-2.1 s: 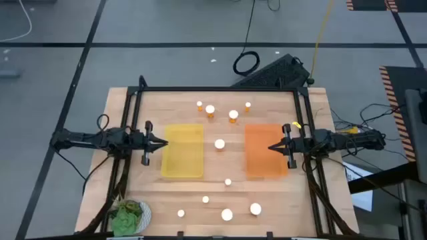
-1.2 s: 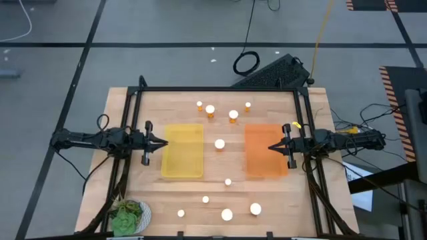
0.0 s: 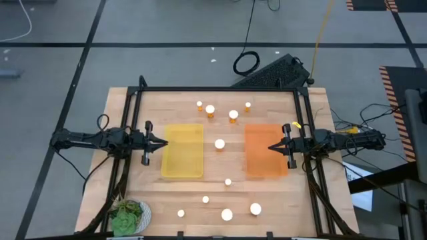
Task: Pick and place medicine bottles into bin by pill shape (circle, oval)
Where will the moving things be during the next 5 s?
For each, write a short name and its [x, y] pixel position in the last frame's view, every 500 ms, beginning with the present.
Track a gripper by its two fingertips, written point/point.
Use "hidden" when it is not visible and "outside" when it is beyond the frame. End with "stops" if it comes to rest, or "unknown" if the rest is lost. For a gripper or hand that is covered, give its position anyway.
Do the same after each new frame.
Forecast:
robot's left gripper: [168, 143]/[168, 145] [168, 143]/[168, 145] [168, 143]/[168, 145] [168, 143]/[168, 145] [168, 143]/[168, 145] [168, 143]/[168, 145] [168, 143]/[168, 144] [166, 141]/[166, 143] [162, 135]/[162, 137] [169, 131]/[169, 133] [183, 134]/[183, 136]
robot's right gripper: [267, 150]/[267, 150] [267, 150]/[267, 150] [267, 150]/[267, 150] [269, 147]/[269, 147] [272, 140]/[272, 140] [268, 132]/[268, 132] [263, 132]/[263, 132] [261, 133]/[261, 133] [261, 133]/[261, 133] [259, 134]/[259, 134] [251, 141]/[251, 141]

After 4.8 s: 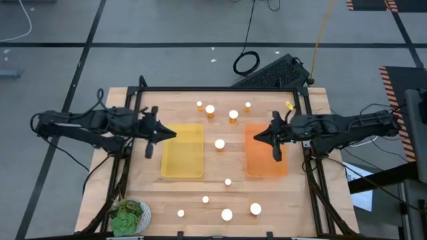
robot's left gripper: [178, 134]/[177, 136] [190, 139]/[190, 141] [195, 141]/[195, 143] stops
robot's right gripper: [254, 138]/[254, 138] [246, 152]/[246, 152] [250, 176]/[250, 174] [260, 199]/[260, 193] [261, 214]/[260, 203] [257, 218]/[254, 200] [257, 217]/[254, 200] [256, 217]/[252, 200] [256, 219]/[251, 203] [255, 216]/[252, 206] [254, 215]/[251, 205]

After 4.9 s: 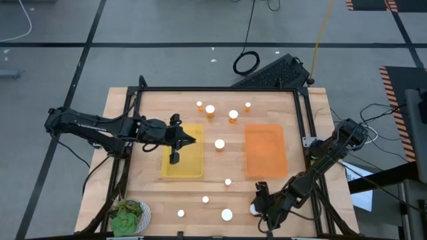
large amber pill bottle with white cap: [255, 209] [250, 201] [239, 175] [234, 158] [231, 156] [227, 154] [226, 153] [226, 153] [224, 150] [226, 148] [230, 148]
robot's left gripper: [196, 140]/[196, 141] [196, 140]/[196, 141] [198, 141]/[198, 148] [211, 145]/[211, 158] [219, 145]/[219, 162] [228, 147]/[229, 164] [230, 149]/[230, 161] [229, 149]/[230, 159] [228, 148]/[228, 157] [230, 142]/[232, 151] [236, 144]/[238, 154]
robot's right gripper: [254, 216]/[252, 205] [248, 206]/[246, 196] [237, 179]/[237, 169] [232, 162]/[233, 153] [228, 158]/[229, 149] [225, 157]/[227, 148] [225, 158]/[227, 148] [225, 158]/[227, 147] [235, 165]/[235, 149] [230, 162]/[231, 146] [226, 160]/[227, 144]

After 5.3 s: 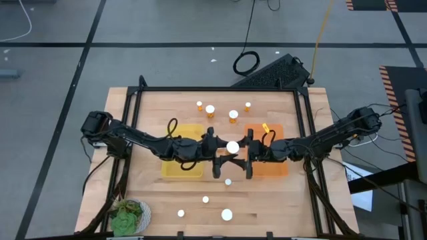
robot's left gripper: [236, 144]/[238, 154] [235, 144]/[238, 155] [232, 142]/[235, 158] [217, 141]/[220, 157] [217, 133]/[221, 150] [232, 147]/[230, 165] [231, 142]/[230, 161] [231, 145]/[230, 160] [232, 147]/[231, 162] stops

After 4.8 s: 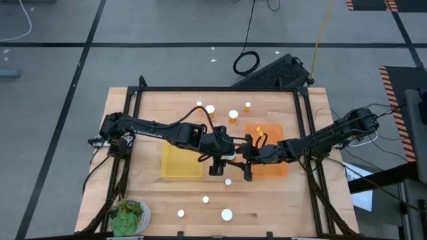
large amber pill bottle with white cap: [230, 155] [229, 156] [225, 155] hidden hidden hidden [195, 137] stops
robot's left gripper: [231, 149]/[230, 161] [231, 150]/[230, 162] [226, 149]/[225, 160] [214, 144]/[214, 155] [201, 136]/[202, 147] [193, 129]/[197, 139] [192, 130]/[196, 139] [193, 131]/[196, 140] [191, 130]/[195, 140] stops
robot's right gripper: [228, 162]/[228, 153] [227, 163]/[228, 153] [234, 165]/[235, 151] [245, 170]/[244, 156] [245, 171]/[244, 156] [244, 169]/[243, 155] [244, 168]/[243, 154] [244, 168]/[243, 154] [244, 168]/[243, 154] [242, 166]/[243, 151] [241, 164]/[242, 150]

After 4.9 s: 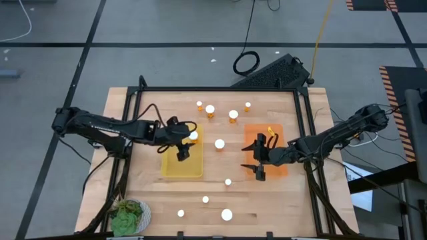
robot's left gripper: [191, 133]/[195, 144] [198, 131]/[202, 143] [202, 127]/[206, 140] [214, 130]/[215, 144] [218, 131]/[218, 149] [221, 135]/[220, 152] [220, 135]/[220, 151] [220, 138]/[220, 149] [221, 142]/[220, 151] [220, 139]/[220, 148] [212, 135]/[211, 146]
robot's right gripper: [241, 164]/[242, 150] [244, 164]/[245, 150] [245, 162]/[246, 148] [245, 158]/[246, 144] [250, 157]/[252, 143] stops

